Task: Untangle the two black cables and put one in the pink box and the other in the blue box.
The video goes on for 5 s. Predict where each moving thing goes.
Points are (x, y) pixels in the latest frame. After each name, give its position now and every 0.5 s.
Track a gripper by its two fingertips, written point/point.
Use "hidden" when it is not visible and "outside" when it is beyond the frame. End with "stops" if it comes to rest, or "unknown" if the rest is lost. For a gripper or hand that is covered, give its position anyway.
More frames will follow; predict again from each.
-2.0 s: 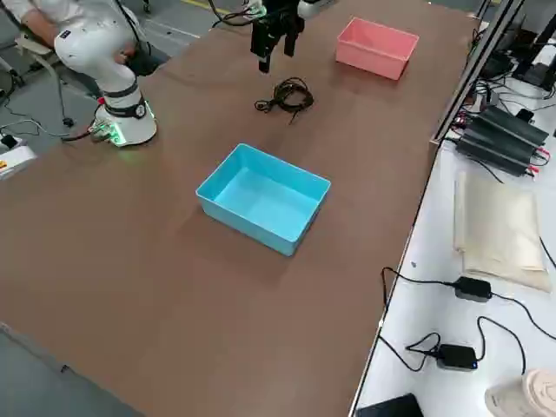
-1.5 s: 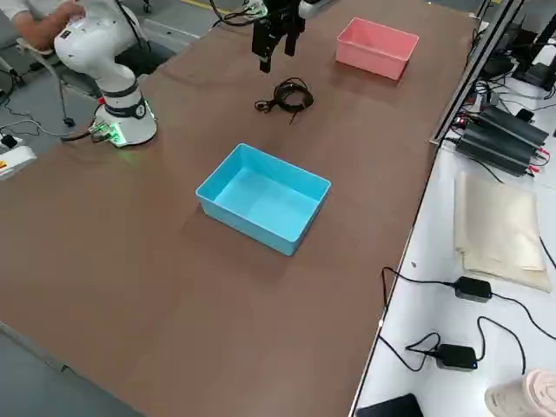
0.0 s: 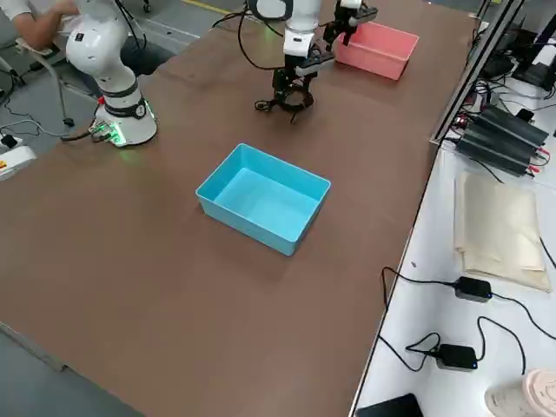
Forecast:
short black cable: (275, 105) (275, 105) (275, 105) (275, 105) (275, 105) (278, 106) (281, 107) (284, 102) (287, 98) (292, 93) (300, 90)
long coiled black cable: (294, 96) (294, 96) (294, 96) (294, 96) (294, 96) (297, 96) (301, 96) (303, 92) (305, 88) (308, 85) (314, 81)
left gripper: (280, 103)/(300, 92) (280, 105)/(299, 94) (280, 106)/(297, 96) (279, 109)/(291, 101) (278, 111)/(286, 105) (278, 112)/(285, 108) (279, 114)/(283, 111) (280, 110)/(284, 108) (281, 107)/(285, 105) (280, 102)/(285, 99) (278, 94)/(281, 92)
right gripper: (328, 49)/(345, 46) (321, 61)/(338, 58) (314, 72)/(330, 70) (304, 81)/(318, 80) (298, 89)/(309, 88) (302, 90)/(310, 89) (306, 90)/(310, 89) (309, 82)/(313, 81) (312, 74)/(317, 73) (316, 66)/(320, 65) (320, 59)/(324, 58)

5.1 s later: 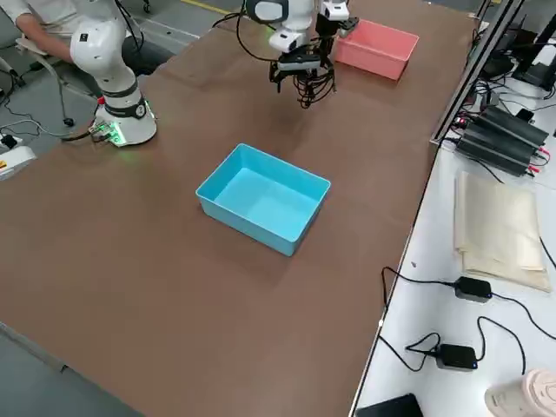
short black cable: (301, 89) (301, 89) (301, 89) (301, 89) (301, 90) (295, 95) (280, 107) (265, 118) (268, 149) (272, 175) (275, 184)
long coiled black cable: (315, 81) (314, 80) (314, 79) (313, 78) (316, 79) (329, 69) (356, 45) (383, 20) (385, 29) (385, 37) (382, 42)
left gripper: (277, 92)/(281, 90) (284, 94)/(287, 92) (290, 95)/(294, 93) (297, 96)/(301, 95) (299, 98)/(302, 96) (296, 106)/(300, 104) (288, 124)/(292, 122) (279, 142)/(284, 140) (283, 169)/(288, 167) (285, 187)/(292, 184) (282, 169)/(295, 160)
right gripper: (321, 57)/(325, 56) (320, 57)/(324, 56) (319, 56)/(324, 55) (319, 56)/(323, 55) (322, 54)/(326, 53) (334, 45)/(338, 44) (360, 25)/(364, 25) (386, 4)/(390, 5) (385, 15)/(390, 16) (385, 24)/(389, 25) outside

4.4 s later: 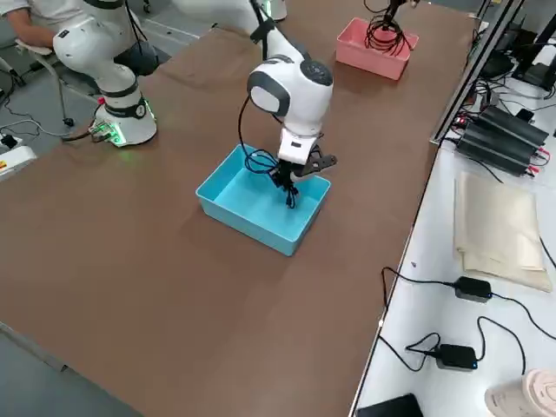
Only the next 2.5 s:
short black cable: (271, 173) (274, 183) (278, 192) (281, 200) stops
long coiled black cable: (386, 36) (383, 41) (380, 46) (378, 50) stops
left gripper: (286, 191)/(291, 189) (282, 173)/(294, 165) (279, 155)/(298, 141) (276, 134)/(300, 116) (277, 102)/(300, 83) (278, 76)/(299, 57)

